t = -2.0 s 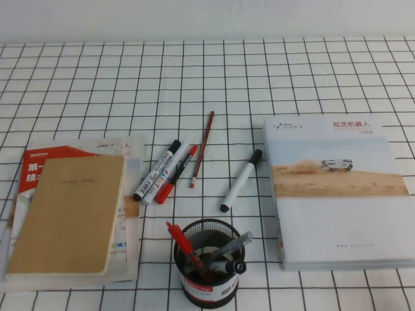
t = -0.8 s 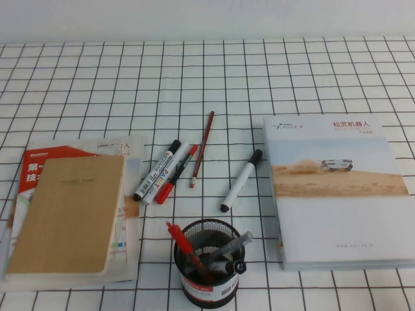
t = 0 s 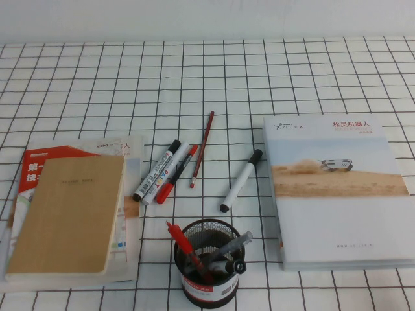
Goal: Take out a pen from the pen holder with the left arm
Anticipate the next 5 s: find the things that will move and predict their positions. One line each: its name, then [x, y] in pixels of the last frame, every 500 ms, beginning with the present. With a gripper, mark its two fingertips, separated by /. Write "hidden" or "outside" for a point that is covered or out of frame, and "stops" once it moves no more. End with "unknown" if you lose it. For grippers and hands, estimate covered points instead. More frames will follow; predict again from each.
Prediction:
black robot gripper: outside outside outside [2, 198]/[5, 205] [95, 165]/[98, 173] [117, 187]/[119, 194] [123, 196]/[128, 203] [119, 178]/[122, 185] [128, 187]/[140, 195] [136, 197]/[159, 205] [145, 207]/[177, 215]

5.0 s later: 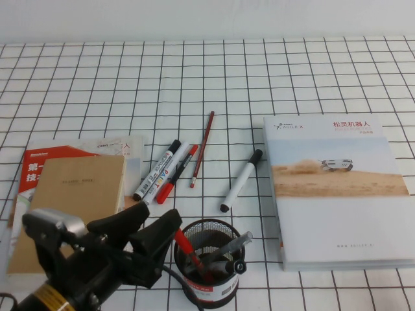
red retractable pen: [191, 254] [192, 254] [193, 254] [190, 250] [185, 244] [172, 228] [134, 177] [122, 149] [137, 149] [174, 164] [187, 176]
black mesh pen holder: [209, 263] [209, 263] [208, 262] [207, 260] [205, 258] [199, 257] [185, 262] stops
gray translucent pen: [219, 252] [219, 252] [217, 251] [216, 249] [214, 246] [208, 247] [194, 256] stops
black-capped marker: [220, 267] [220, 267] [220, 265] [219, 262] [219, 259] [213, 259] [192, 268] stops
black robot gripper: [145, 207]/[177, 215] [160, 202]/[190, 207] [170, 201]/[195, 204] [176, 197]/[194, 201] [181, 189]/[192, 194] [178, 170]/[185, 176] [150, 111]/[157, 115] [139, 88]/[146, 91] [151, 112]/[158, 114] [187, 130]/[195, 133] [198, 144]/[206, 147]

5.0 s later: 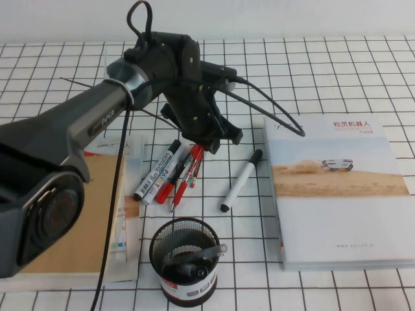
red retractable pen: [187, 176] [198, 176] [195, 178] stops
dark red pencil: [202, 149] [210, 150] stops
black robot gripper: [198, 144]/[206, 147] [206, 142]/[216, 146] [183, 103]/[195, 106] [122, 133]/[132, 136] [61, 162]/[69, 167] [0, 192]/[6, 198] outside outside outside outside outside

